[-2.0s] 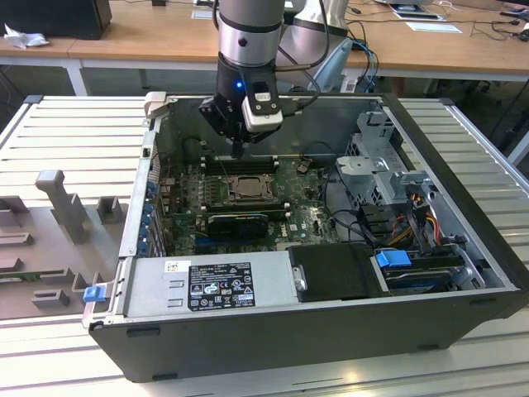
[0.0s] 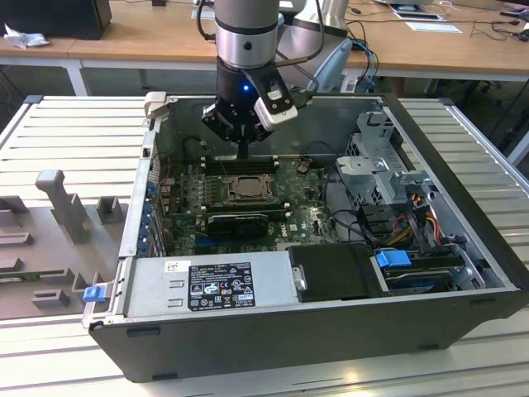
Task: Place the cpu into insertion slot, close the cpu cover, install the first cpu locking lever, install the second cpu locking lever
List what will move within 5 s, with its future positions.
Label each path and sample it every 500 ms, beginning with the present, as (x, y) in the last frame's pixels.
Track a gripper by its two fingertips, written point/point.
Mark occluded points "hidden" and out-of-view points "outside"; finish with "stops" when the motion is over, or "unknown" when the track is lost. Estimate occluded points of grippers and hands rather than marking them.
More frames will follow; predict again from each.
first metal cpu locking lever: (222, 167) (222, 167) (222, 167) (222, 167) (222, 167) (222, 167) (224, 167) (225, 166) (242, 167) stops
gripper: (242, 168)/(242, 168) (238, 168)/(238, 168) (232, 169)/(232, 169) (218, 170)/(217, 170) (207, 169)/(207, 169) (207, 170)/(207, 170) (207, 165)/(207, 165) (214, 164)/(214, 164) (235, 165)/(234, 165) (242, 164)/(242, 164) (246, 167)/(246, 167)

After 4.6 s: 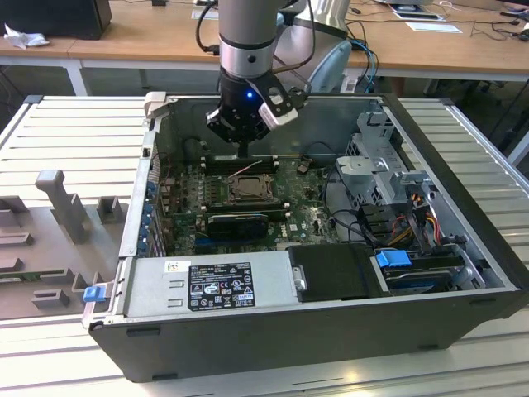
gripper: (242, 164)/(242, 164) (248, 168)/(247, 168) (251, 172)/(251, 172) (254, 176)/(254, 176) (256, 178)/(256, 178) (256, 180)/(256, 180) (257, 181)/(256, 181) (257, 183)/(256, 183) (257, 181)/(257, 181) stops

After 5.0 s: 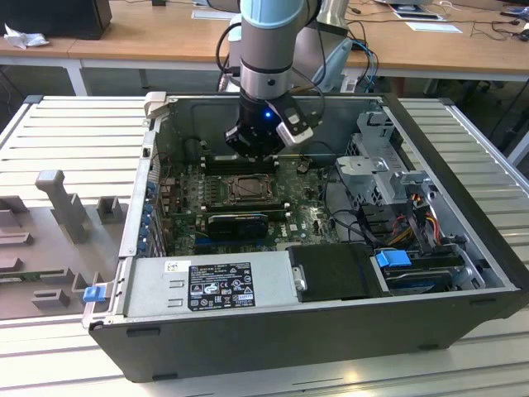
gripper: (257, 178)/(257, 178) (258, 179)/(257, 179) (258, 179)/(257, 179) (258, 182)/(258, 182) (258, 183)/(258, 183) (259, 187)/(259, 187) (259, 185)/(259, 185) (259, 187)/(259, 187) (260, 190)/(260, 190) stops

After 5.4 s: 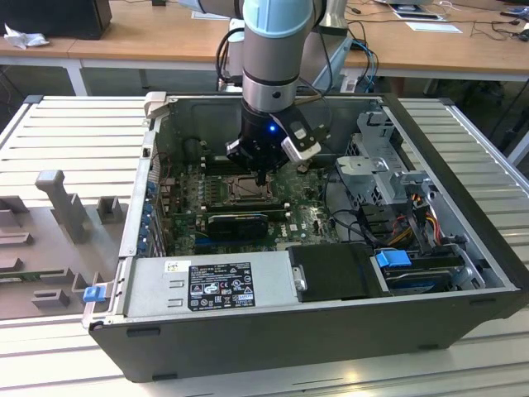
gripper: (261, 193)/(260, 193) (261, 195)/(261, 195) (262, 198)/(261, 198) (262, 196)/(262, 196) (263, 199)/(262, 199) (261, 201)/(260, 201) (252, 204)/(252, 204) (243, 207)/(243, 207) (242, 210)/(242, 211) (235, 209)/(235, 209) (229, 212)/(229, 212)

